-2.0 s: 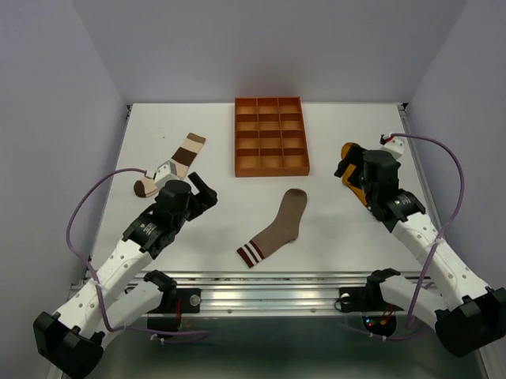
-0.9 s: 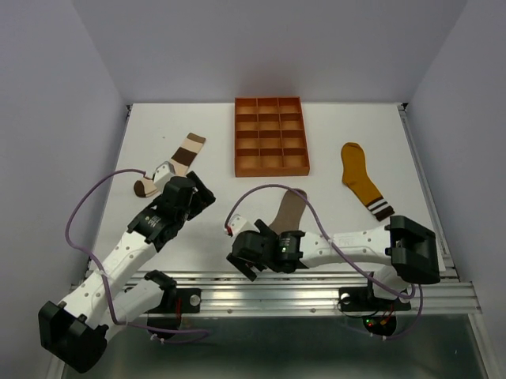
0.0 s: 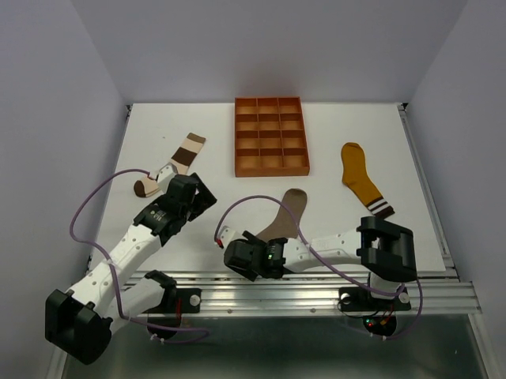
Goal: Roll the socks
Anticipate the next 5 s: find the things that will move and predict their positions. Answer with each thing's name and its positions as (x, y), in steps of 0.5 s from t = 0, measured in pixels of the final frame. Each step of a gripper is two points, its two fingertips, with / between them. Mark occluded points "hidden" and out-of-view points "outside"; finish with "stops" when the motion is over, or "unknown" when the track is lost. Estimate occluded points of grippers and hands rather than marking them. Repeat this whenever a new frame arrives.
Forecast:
robot's left gripper: (191, 211)/(212, 197) (192, 214)/(213, 199) (196, 214)/(216, 199) (200, 215)/(221, 202) (206, 214)/(226, 202) (222, 235)/(243, 227) (237, 248)/(253, 243) (245, 248)/(256, 244) (257, 247)/(257, 247) (252, 248)/(252, 248) (246, 256)/(246, 256)
robot's right gripper: (247, 265)/(258, 248) (247, 262)/(251, 255) (248, 258)/(249, 258) (246, 250)/(247, 249) (255, 245)/(255, 245) (263, 252)/(264, 252) (267, 248)/(267, 248) (268, 248)/(269, 248) (270, 249)/(271, 249) (264, 249)/(272, 242) (255, 267)/(261, 255)

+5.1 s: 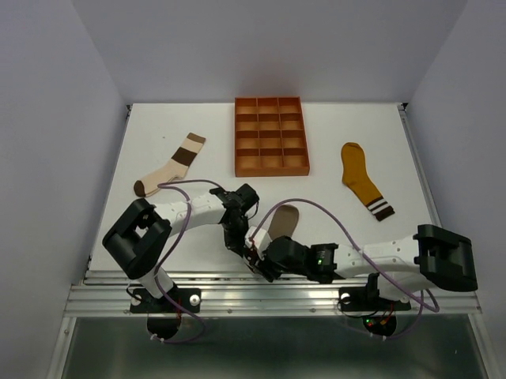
brown sock with maroon-striped cuff: (274, 235) (272, 238) (271, 238) (273, 238) (279, 235) (285, 233) (289, 232) (291, 231) (292, 231) (290, 231) (287, 231)
robot's left gripper: (246, 256)/(246, 256) (243, 260)/(243, 260) (243, 261)/(243, 261) (240, 258)/(251, 256) (239, 236)/(250, 232) (244, 241)/(254, 237) (257, 243)/(268, 240) (262, 251)/(272, 249) (267, 251)/(276, 249) (274, 248)/(274, 248) (261, 246)/(261, 246)
robot's right gripper: (253, 268)/(259, 256) (243, 273)/(249, 261) (247, 264)/(248, 263) (250, 266)/(252, 264) (260, 256)/(261, 255) (270, 257)/(271, 256) (276, 253)/(278, 252) (279, 252)/(280, 252) (278, 252)/(279, 252) (276, 253)/(277, 253) (268, 251)/(276, 246)

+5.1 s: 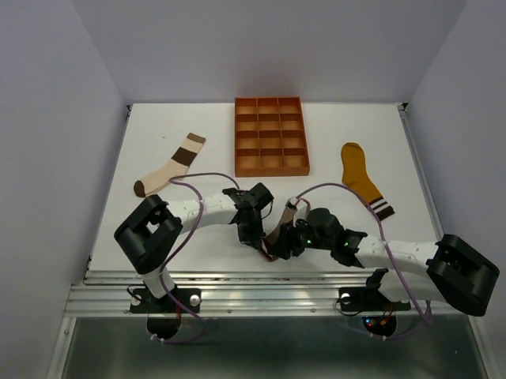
brown sock with maroon-striped cuff: (286, 231) (278, 232) (273, 233) (272, 232) (272, 232) (274, 231) (274, 232) (275, 230) stops
robot's left gripper: (258, 248)/(258, 248) (250, 253)/(250, 253) (250, 255)/(250, 255) (250, 256)/(250, 256) (250, 255)/(250, 255) (247, 251)/(254, 249) (239, 229)/(249, 225) (241, 239)/(250, 235) (254, 237)/(263, 233) (257, 242)/(265, 239) (263, 241)/(263, 241)
robot's right gripper: (266, 251)/(274, 246) (256, 266)/(263, 254) (250, 263)/(257, 251) (253, 267)/(259, 256) (256, 258)/(257, 256) (259, 256)/(259, 255) (260, 256)/(261, 255) (265, 250)/(266, 250) stops

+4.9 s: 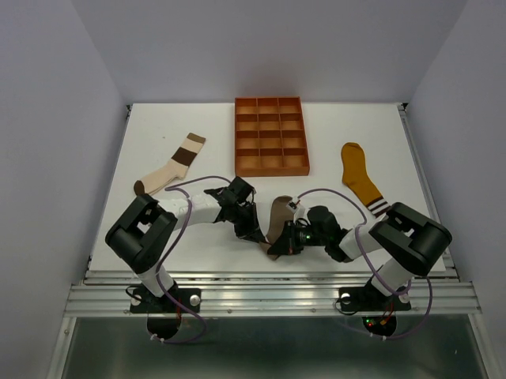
brown sock with maroon-striped cuff: (277, 227) (277, 227) (267, 235) stops
robot's left gripper: (264, 241)/(264, 241) (261, 242)/(261, 242) (249, 248)/(249, 248) (248, 250)/(248, 250) (248, 250)/(248, 250) (248, 250)/(248, 250) (240, 241)/(249, 239) (227, 217)/(237, 213) (224, 223)/(244, 214) (239, 244)/(257, 237) (240, 247)/(257, 240)
robot's right gripper: (268, 249)/(269, 249) (266, 250)/(274, 244) (261, 257)/(270, 245) (249, 266)/(256, 252) (248, 266)/(255, 252) (253, 258)/(254, 255) (251, 259)/(254, 256) (252, 254)/(254, 252) (253, 251)/(255, 250) (255, 249)/(257, 248) (257, 247)/(259, 247)

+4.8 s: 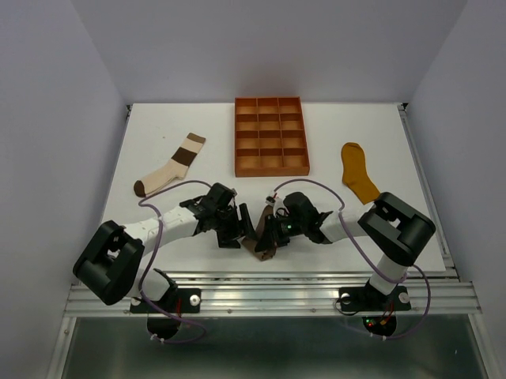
brown sock with maroon-striped cuff: (265, 234) (266, 233) (267, 233) (268, 233) (269, 236) (262, 238) (257, 239) (255, 239) stops
robot's left gripper: (241, 246)/(258, 239) (244, 247)/(256, 241) (252, 244)/(255, 242) (252, 244)/(256, 242) (251, 249)/(255, 248) (241, 254)/(246, 253) (236, 256)/(241, 255) (236, 258)/(241, 257) (236, 258)/(241, 256) (232, 252)/(243, 249) (220, 226)/(238, 218)
robot's right gripper: (257, 248)/(259, 247) (257, 247)/(259, 247) (258, 247)/(260, 246) (260, 242)/(269, 235) (255, 248)/(263, 237) (250, 261)/(257, 248) (239, 264)/(247, 250) (237, 270)/(244, 257) (240, 262)/(244, 257) (240, 259)/(242, 257) (242, 254)/(244, 251)

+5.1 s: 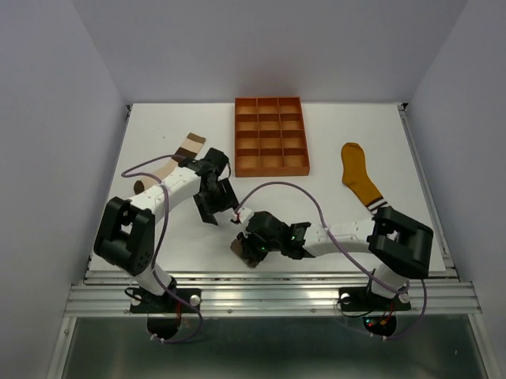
brown sock with maroon-striped cuff: (252, 242) (251, 234) (250, 233) (250, 233) (251, 232) (252, 231) (252, 230) (251, 227) (251, 225) stops
robot's left gripper: (218, 223)/(237, 215) (218, 238)/(235, 230) (224, 242)/(239, 234) (229, 242)/(241, 235) (236, 240)/(241, 236) (237, 238)/(242, 234) (237, 238)/(242, 235) (237, 238)/(242, 235) (237, 238)/(242, 235) (236, 238)/(241, 235) (231, 233)/(236, 230)
robot's right gripper: (243, 253)/(245, 250) (245, 245)/(247, 243) (243, 243)/(245, 242) (245, 242)/(247, 242) (246, 242)/(248, 242) (250, 235)/(257, 230) (243, 244)/(249, 232) (246, 250)/(252, 236) (250, 249)/(255, 236) (252, 243)/(253, 241) (248, 243)/(249, 241)

